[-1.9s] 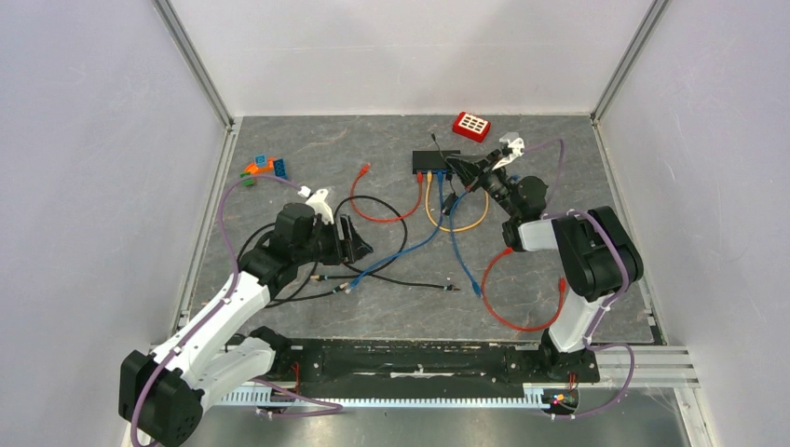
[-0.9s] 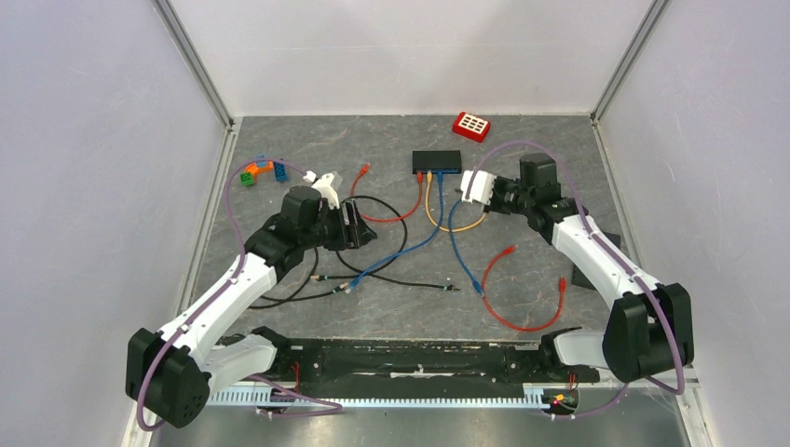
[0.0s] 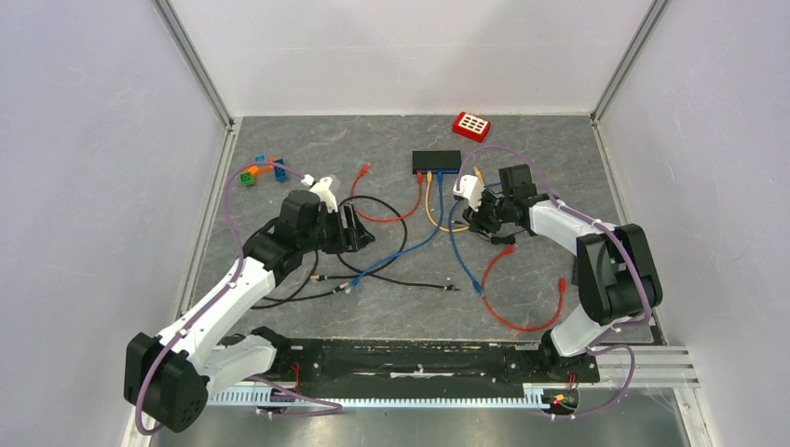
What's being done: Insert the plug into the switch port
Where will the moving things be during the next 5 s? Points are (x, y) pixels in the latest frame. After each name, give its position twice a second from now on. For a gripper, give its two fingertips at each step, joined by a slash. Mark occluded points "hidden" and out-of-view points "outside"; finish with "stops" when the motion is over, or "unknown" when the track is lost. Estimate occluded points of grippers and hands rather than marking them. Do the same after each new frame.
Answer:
black network switch: (436, 162) (436, 162) (436, 162) (436, 162) (436, 162) (436, 162) (436, 162) (435, 162) (434, 164) (429, 170) (424, 178)
black power adapter with cord: (513, 233) (519, 233) (523, 232) (523, 232) (524, 232) stops
red ethernet cable: (385, 199) (385, 199) (385, 199) (385, 199) (385, 199) (385, 199) (385, 199) (385, 199) (383, 199) (377, 200) (369, 202)
yellow ethernet cable: (457, 204) (457, 204) (457, 204) (457, 204) (457, 204) (457, 204) (457, 204) (456, 204) (455, 204) (446, 210) (436, 217)
blue ethernet cable: (407, 243) (407, 243) (407, 243) (407, 243) (407, 243) (407, 243) (407, 243) (406, 244) (403, 246) (391, 250) (379, 254)
blue ethernet cable: (464, 235) (464, 235) (464, 235) (464, 235) (464, 235) (464, 235) (464, 235) (464, 235) (464, 235) (456, 237) (446, 241)
robot's left gripper: (354, 238)/(372, 237) (351, 238)/(371, 237) (351, 239)/(370, 238) (351, 239)/(370, 237) (353, 236)/(371, 235) (402, 202)/(417, 202) (430, 190)/(442, 191) (438, 188)/(449, 188) (435, 193)/(441, 194) (421, 211)/(422, 211) (404, 190)/(416, 191)
robot's right gripper: (470, 228)/(474, 217) (463, 228)/(467, 218) (459, 220)/(463, 210) (460, 222)/(463, 214) (466, 218)/(466, 218) (489, 188)/(489, 188) (500, 182)/(500, 182) (503, 183)/(503, 183) (507, 180)/(507, 180) (505, 181)/(505, 181) (489, 182)/(489, 182)

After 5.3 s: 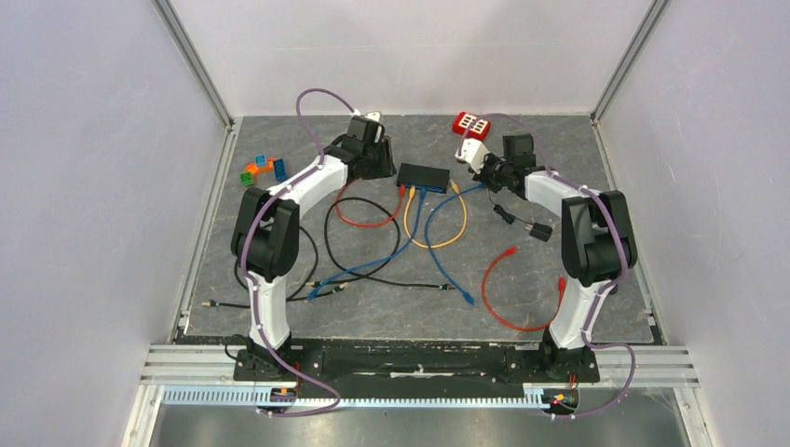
black power adapter with cord: (526, 222) (512, 215) stops
robot's right gripper: (478, 177)/(478, 177) (451, 180)/(451, 180) (451, 181)/(451, 181) (458, 190)/(458, 190) (462, 186)/(462, 186) (461, 182)/(461, 182) (458, 182)/(458, 182) (453, 184)/(453, 184) (453, 183)/(453, 183) (451, 180)/(451, 180) (463, 183)/(463, 183)

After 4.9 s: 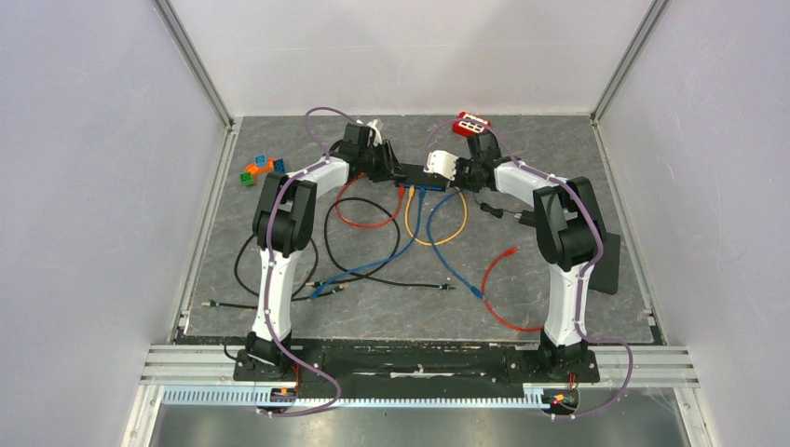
black network switch: (421, 177) (420, 176) (418, 176) (417, 175) (416, 175) (416, 175) (417, 175) (419, 175) (422, 174) (430, 167) (437, 159)
red ethernet cable: (368, 202) (368, 202) (368, 202) (368, 202) (368, 202) (368, 202) (368, 202) (368, 201) (371, 201) (382, 201) (389, 194)
yellow ethernet cable: (436, 215) (435, 214) (435, 214) (434, 214) (433, 214) (433, 214) (433, 214) (434, 214) (438, 213) (451, 209) (456, 201)
blue ethernet cable: (379, 254) (379, 254) (379, 254) (379, 254) (379, 254) (379, 254) (379, 254) (379, 254) (383, 253) (396, 246) (405, 235)
robot's left gripper: (397, 177)/(405, 174) (396, 176)/(404, 174) (394, 176)/(403, 173) (394, 176)/(402, 173) (394, 174)/(403, 171) (394, 173)/(403, 170) (397, 174)/(405, 171) (401, 173)/(409, 170) (402, 172)/(410, 170) (407, 167)/(417, 166) (406, 162)/(418, 160)
robot's right gripper: (462, 181)/(462, 181) (455, 183)/(455, 183) (453, 183)/(453, 183) (452, 181)/(452, 181) (450, 179)/(450, 179) (449, 180)/(449, 180) (449, 181)/(449, 181) (450, 181)/(450, 181) (451, 182)/(451, 182) (460, 163)/(460, 163) (464, 154)/(464, 154)

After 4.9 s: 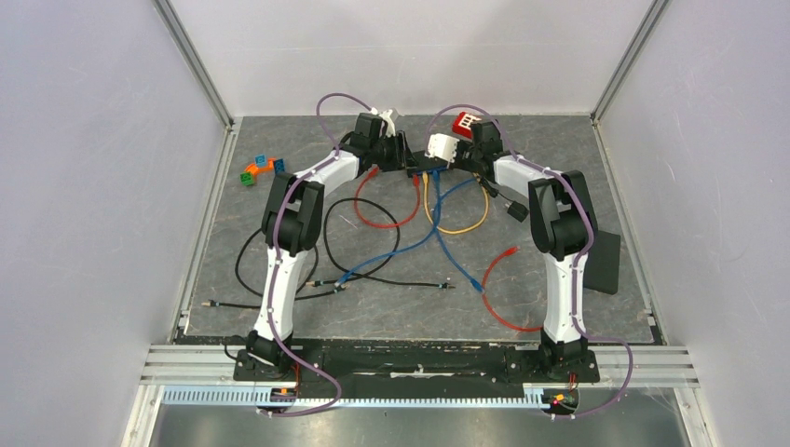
black network switch: (432, 162) (450, 149) (458, 146) stops
red ethernet cable: (386, 200) (395, 178) (401, 169) (401, 169) (401, 169) (401, 169) (401, 169) (401, 169) (402, 171) (403, 176) (402, 178)
yellow ethernet cable: (456, 204) (457, 191) stops
blue ethernet cable: (402, 240) (411, 221) (413, 215) (413, 215) (413, 215) (413, 215) (414, 215) (415, 215) (413, 196) (412, 179) (409, 178)
black ethernet cable: (370, 248) (379, 239) (383, 232) (383, 232) (383, 232) (383, 233) (383, 234) (385, 236) (385, 244) (389, 252) (392, 254)
robot's left gripper: (407, 167)/(418, 165) (394, 161)/(406, 159) (360, 185)/(375, 184) (335, 223)/(351, 220) (349, 244)/(363, 241) (360, 255)/(373, 253) (366, 234)/(378, 232) (366, 236)/(379, 237) (379, 224)/(379, 224) (380, 197)/(380, 197) (367, 183)/(379, 185)
robot's right gripper: (462, 156)/(462, 156) (477, 153)/(477, 153) (486, 157)/(494, 146) (455, 180)/(465, 168) (423, 259)/(432, 242) (423, 284)/(427, 269) (421, 278)/(421, 278) (422, 284)/(422, 284) (417, 296)/(417, 296) (419, 305)/(419, 305) (425, 314)/(425, 314)

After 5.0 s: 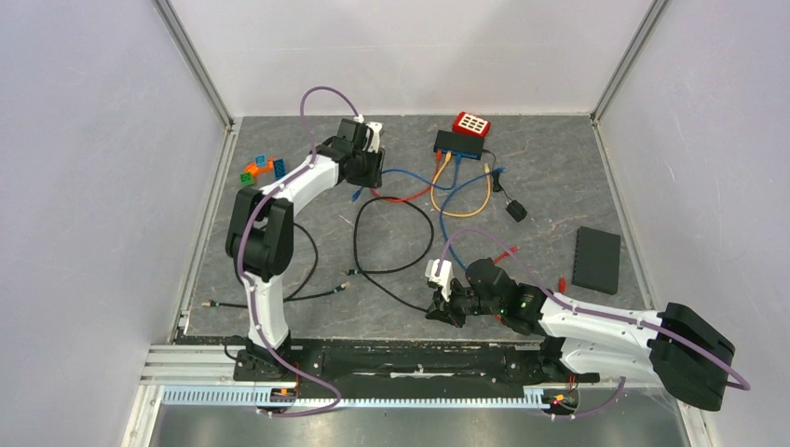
blue ethernet cable: (409, 178) (408, 190) (406, 191) (404, 187) (403, 185) (402, 184) (402, 190) (403, 193) stops
robot's left gripper: (369, 182)/(380, 184) (362, 173)/(375, 178) (403, 210)/(411, 215) (408, 197)/(416, 203) (408, 200)/(416, 205) (414, 202)/(414, 202) (419, 204)/(419, 204) (422, 212)/(422, 212) (424, 206)/(424, 206) (420, 209)/(421, 209) (404, 206)/(413, 212)
robot's right gripper: (425, 314)/(425, 314) (424, 312)/(424, 312) (423, 310)/(423, 310) (426, 313)/(426, 313) (429, 319)/(429, 318) (432, 325)/(432, 325) (436, 302)/(442, 294) (434, 266)/(450, 266) (416, 255)/(430, 263) (413, 250)/(416, 255) (423, 253)/(423, 253)

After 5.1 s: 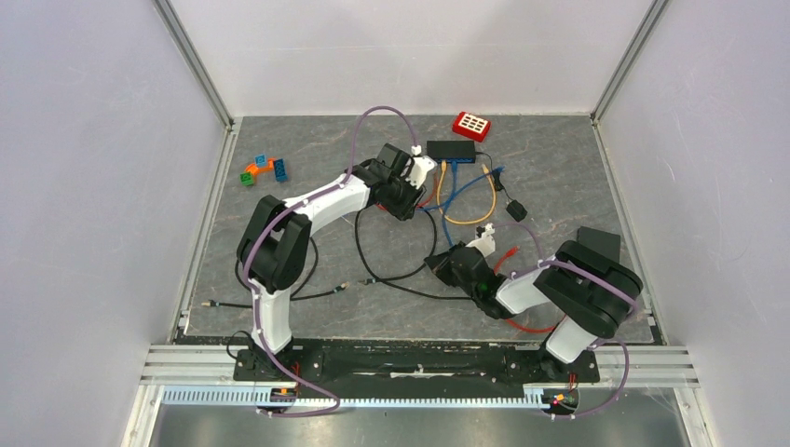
black ethernet cable: (402, 256) (405, 262) (406, 265) (406, 267) (410, 270) (413, 273) (417, 275) (429, 271) (438, 269) (433, 276) (432, 277)
robot's left gripper: (403, 208)/(412, 216) (407, 217)/(414, 225) (401, 211)/(409, 220) (409, 200)/(417, 209) (417, 187)/(426, 195) (414, 203)/(422, 209) (420, 209)/(420, 209) (420, 205)/(420, 205) (418, 207)/(418, 207) stops
robot's right gripper: (427, 259)/(427, 259) (432, 265)/(432, 265) (435, 270)/(435, 270) (434, 271)/(434, 271) (438, 272)/(438, 272) (439, 274)/(439, 274) (445, 273)/(445, 273) (478, 258)/(478, 258) (523, 206)/(523, 206) (472, 188)/(489, 183) (455, 243)/(466, 238)

